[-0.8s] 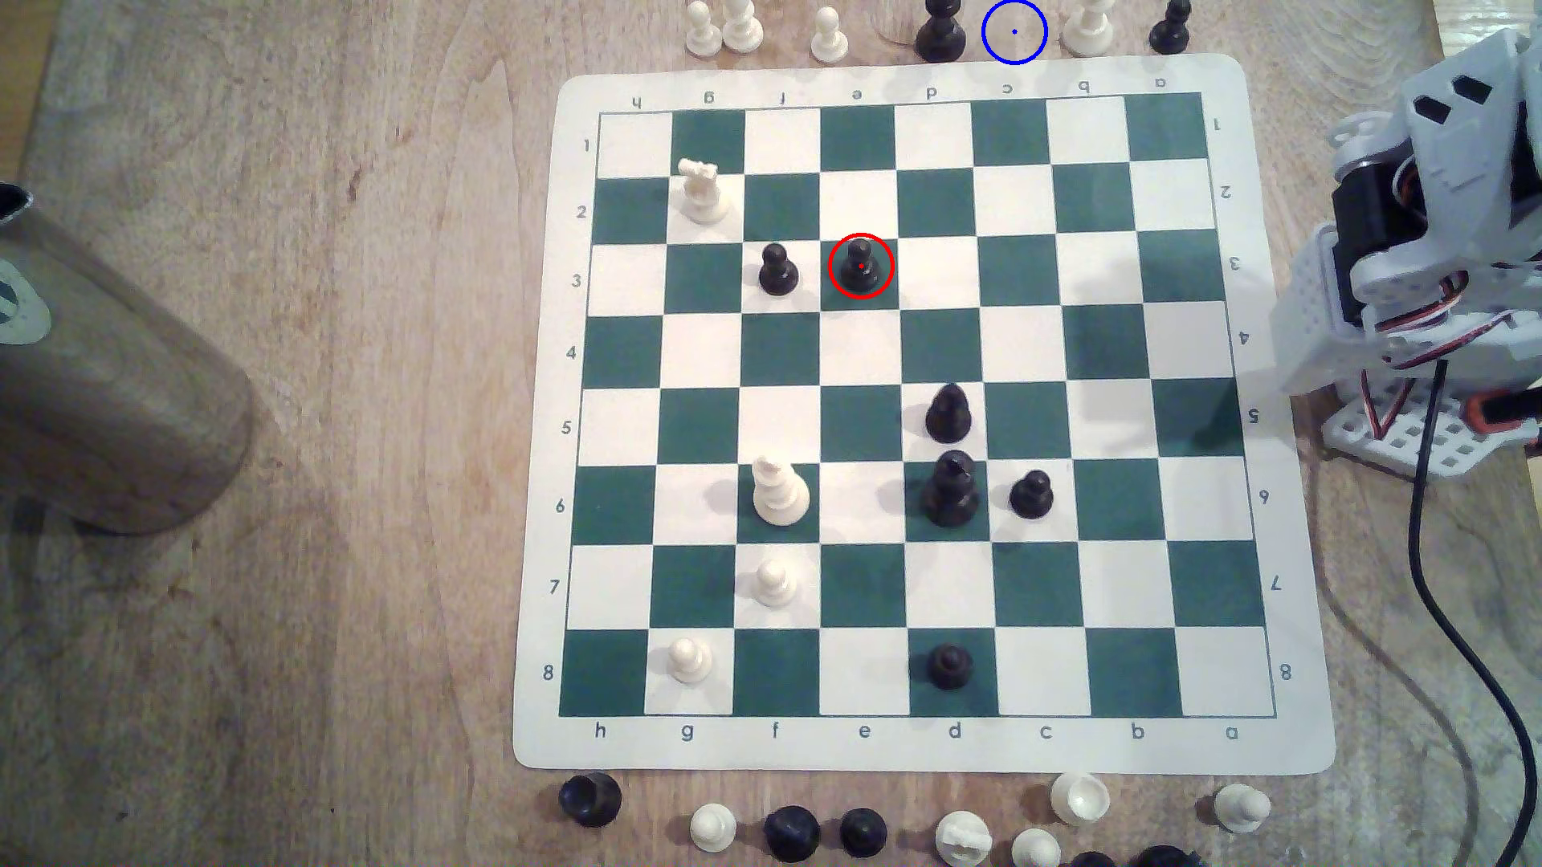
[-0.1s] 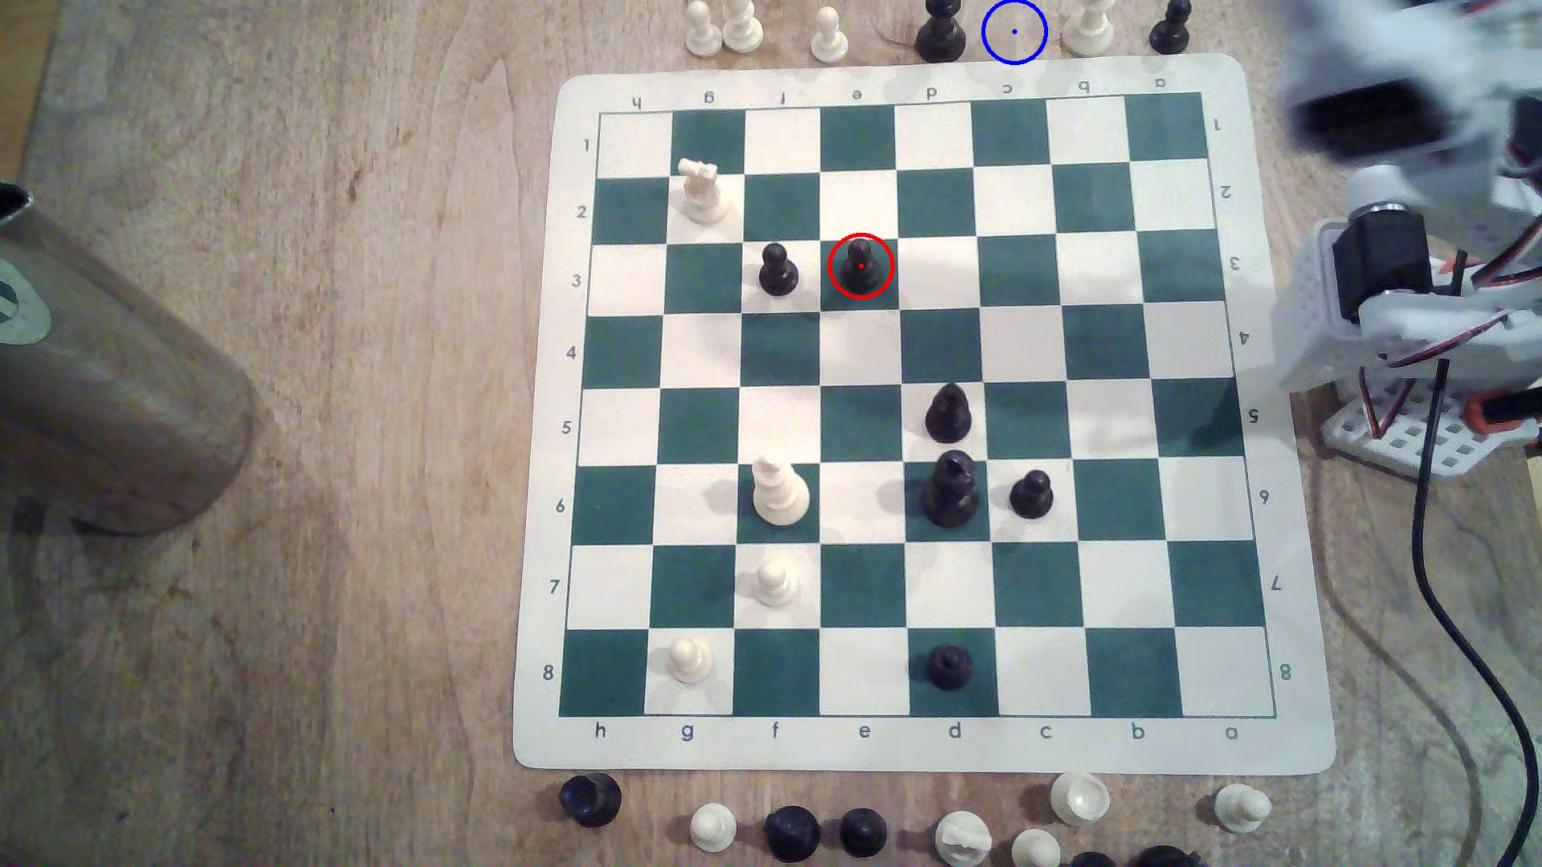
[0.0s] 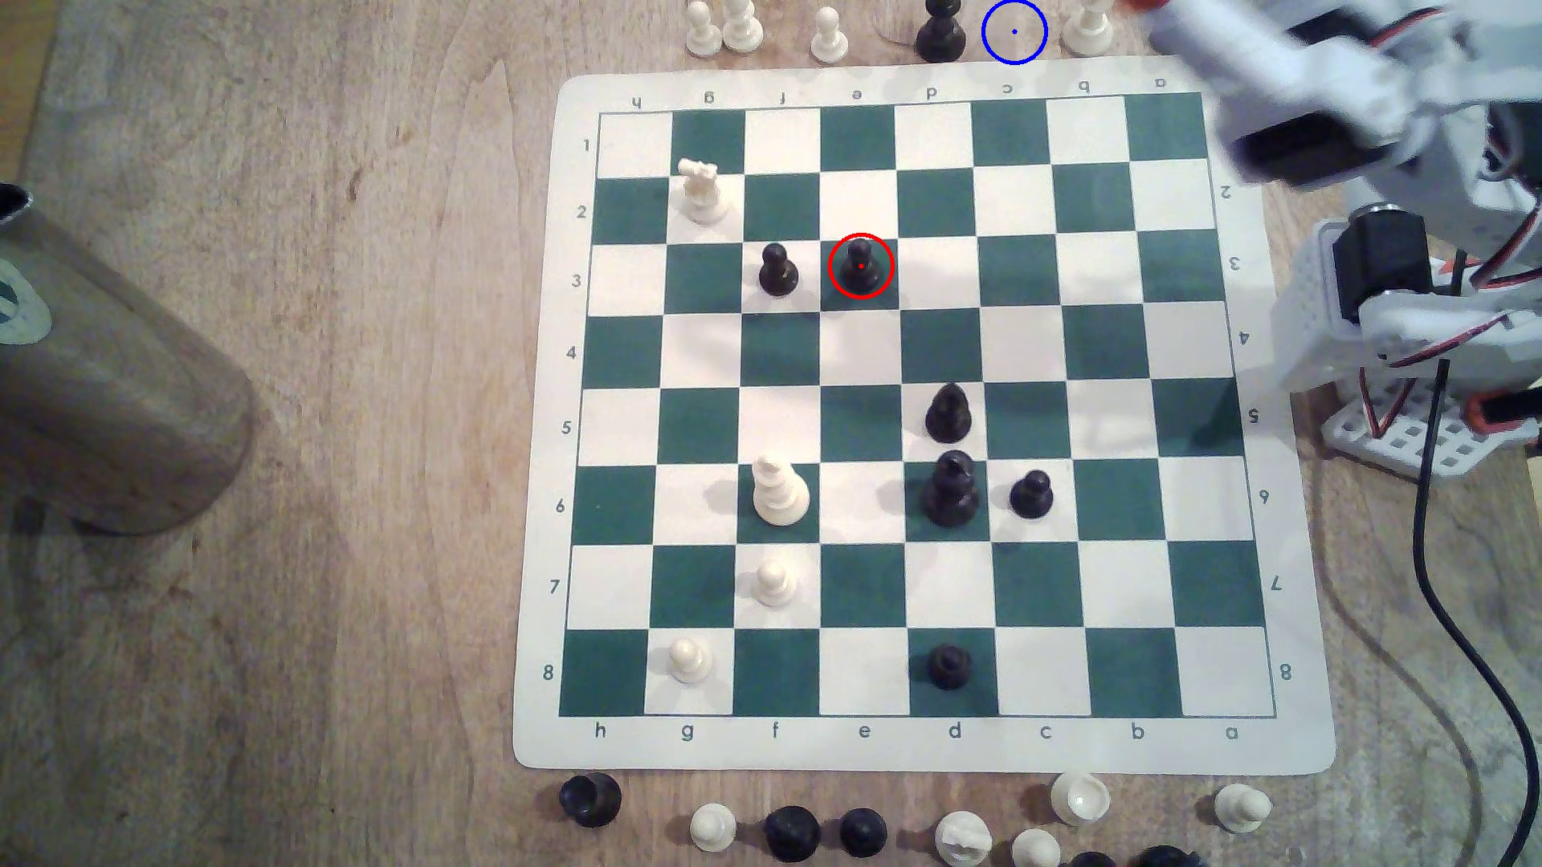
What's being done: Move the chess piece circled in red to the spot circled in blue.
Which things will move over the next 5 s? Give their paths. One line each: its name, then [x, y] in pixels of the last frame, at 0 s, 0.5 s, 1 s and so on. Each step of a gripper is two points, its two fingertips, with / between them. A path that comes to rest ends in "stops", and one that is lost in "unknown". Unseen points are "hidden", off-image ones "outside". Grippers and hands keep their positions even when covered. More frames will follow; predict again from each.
black pawn: [860, 265] [860, 265] [860, 265] hidden hidden hidden hidden hidden [932, 70] hidden hidden
gripper: outside [976, 151]/[977, 126] [921, 233]/[927, 171] [872, 261]/[880, 211] [844, 285]/[851, 245] [841, 280]/[848, 247] [834, 283]/[841, 254] [828, 290]/[831, 277] [874, 152]/[880, 139] outside outside

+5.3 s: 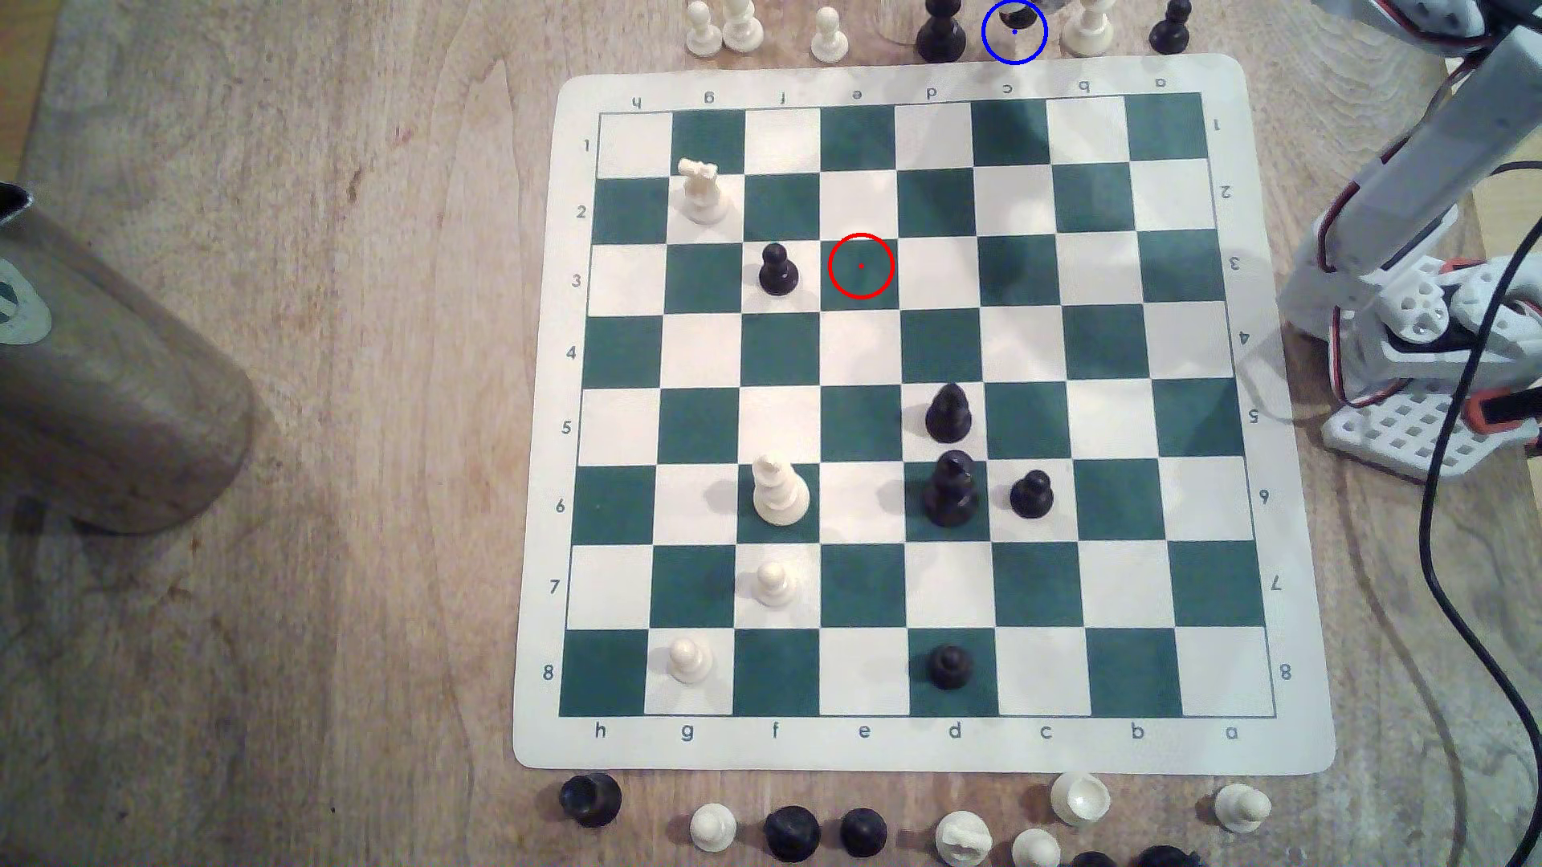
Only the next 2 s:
gripper: outside [978, 15]/[987, 6] [979, 15]/outside outside [1076, 164]/[1092, 88]

